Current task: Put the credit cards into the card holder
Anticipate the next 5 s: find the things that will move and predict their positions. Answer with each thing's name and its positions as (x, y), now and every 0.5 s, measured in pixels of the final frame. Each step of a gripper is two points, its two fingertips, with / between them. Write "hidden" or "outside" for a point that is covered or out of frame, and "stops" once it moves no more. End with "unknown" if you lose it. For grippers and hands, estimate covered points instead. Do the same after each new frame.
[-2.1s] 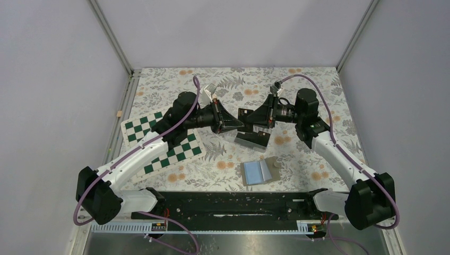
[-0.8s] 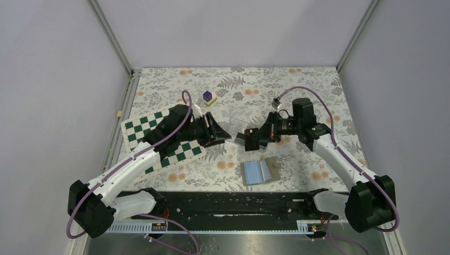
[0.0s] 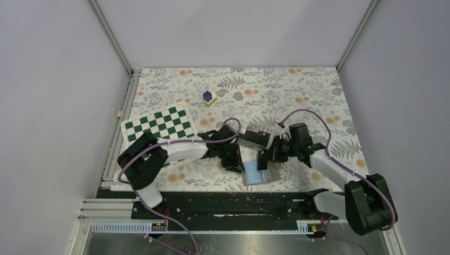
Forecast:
black credit card: (263, 160) (265, 160) (266, 160) (267, 162) (267, 162) (267, 164) (266, 165) (267, 169) stops
robot's right gripper: (262, 158)/(262, 158) (264, 159)/(264, 159) (266, 158)/(266, 158) (267, 160)/(267, 160) (267, 161)/(267, 161) (266, 163)/(266, 163) (265, 164)/(265, 164) (266, 169)/(266, 169) (267, 171)/(267, 171) stops

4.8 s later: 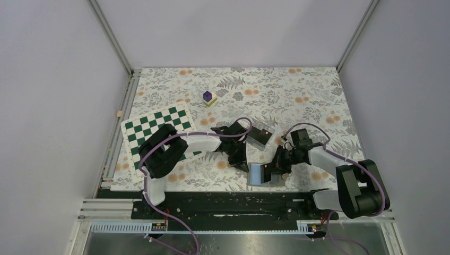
black credit card: (267, 173) (267, 173) (267, 174) (266, 175) (266, 175) (266, 175) (268, 175) (268, 175) (265, 175) (257, 175) (257, 175)
robot's left gripper: (248, 171)/(248, 171) (248, 171)/(248, 171) (248, 171)/(248, 171) (248, 172)/(248, 172) (236, 171)/(239, 170) (248, 171)/(250, 171) stops
robot's right gripper: (265, 172)/(265, 172) (265, 172)/(272, 176) (262, 173)/(272, 177) (255, 173)/(266, 176) (254, 172)/(265, 176) (254, 172)/(265, 176) (255, 173)/(268, 176) (259, 175)/(274, 178) (259, 174)/(271, 176) (259, 174)/(263, 175) (259, 172)/(265, 173)

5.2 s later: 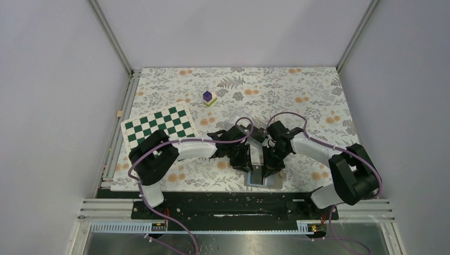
black credit card: (257, 175) (257, 175) (257, 175) (252, 174) (245, 173) (242, 170) hidden hidden hidden hidden hidden
grey card holder with blue sleeves: (263, 176) (264, 176) (264, 176) (258, 175) (250, 174) (243, 172) stops
clear plastic box of black cards: (256, 133) (255, 133) (255, 133) (254, 133) (254, 133) (251, 131) (249, 130) stops
robot's left gripper: (249, 171)/(253, 170) (250, 172)/(254, 172) (251, 172)/(254, 172) (256, 171)/(256, 171) (245, 169)/(245, 169) (245, 166)/(246, 166) (247, 169)/(253, 170) (243, 169)/(250, 170) (234, 171)/(240, 171) stops
robot's right gripper: (263, 176)/(264, 176) (263, 178)/(263, 178) (263, 178)/(263, 178) (262, 178)/(262, 178) (261, 173)/(262, 173) (258, 173)/(259, 173) (258, 173)/(258, 173) (258, 173)/(258, 173) (259, 169)/(260, 169) (256, 167)/(256, 167) (256, 174)/(256, 174)

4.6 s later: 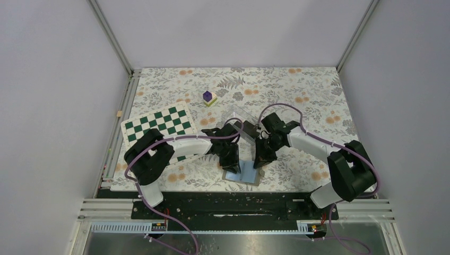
robot's left gripper: (237, 172)/(240, 172) (235, 172)/(240, 172) (241, 148)/(246, 146) (239, 138)/(243, 136) (235, 144)/(239, 142) (238, 136)/(242, 134) (243, 139)/(247, 138) (245, 139)/(248, 138) stops
robot's right gripper: (254, 167)/(254, 167) (258, 176)/(258, 176) (255, 161)/(261, 162) (252, 131)/(262, 136) (259, 135)/(262, 136) (261, 136)/(262, 137) stops

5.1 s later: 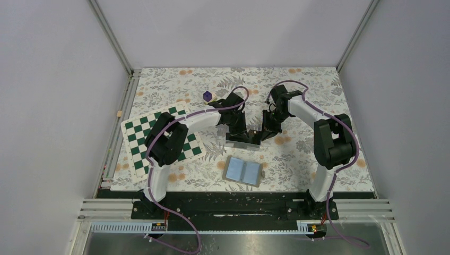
robot's right gripper: (260, 140)/(261, 140) (260, 140)/(261, 141) (260, 141)/(261, 141) (260, 142)/(261, 142) (260, 142)/(261, 142) (260, 142)/(261, 142) (260, 142)/(261, 142) (259, 142)/(261, 142) (260, 130)/(261, 130) (259, 138)/(259, 138) (258, 139)/(258, 139)

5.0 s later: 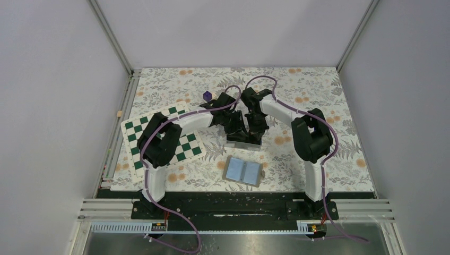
robot's left gripper: (243, 137)/(248, 135) (244, 139)/(247, 139) (248, 140)/(249, 140) (251, 139)/(251, 139) (256, 139)/(257, 138) (250, 141)/(252, 140) (252, 140)/(252, 140) (254, 140)/(254, 140) (254, 139)/(256, 139) (252, 140)/(254, 140) (250, 140)/(253, 140)
robot's right gripper: (257, 140)/(257, 140) (252, 141)/(252, 141) (252, 142)/(252, 142) (254, 142)/(254, 142) (258, 140)/(258, 140) (259, 138)/(259, 138) (259, 140)/(259, 140) (260, 134)/(260, 134) (263, 133)/(263, 133) (269, 137)/(274, 138) (267, 138)/(269, 139)

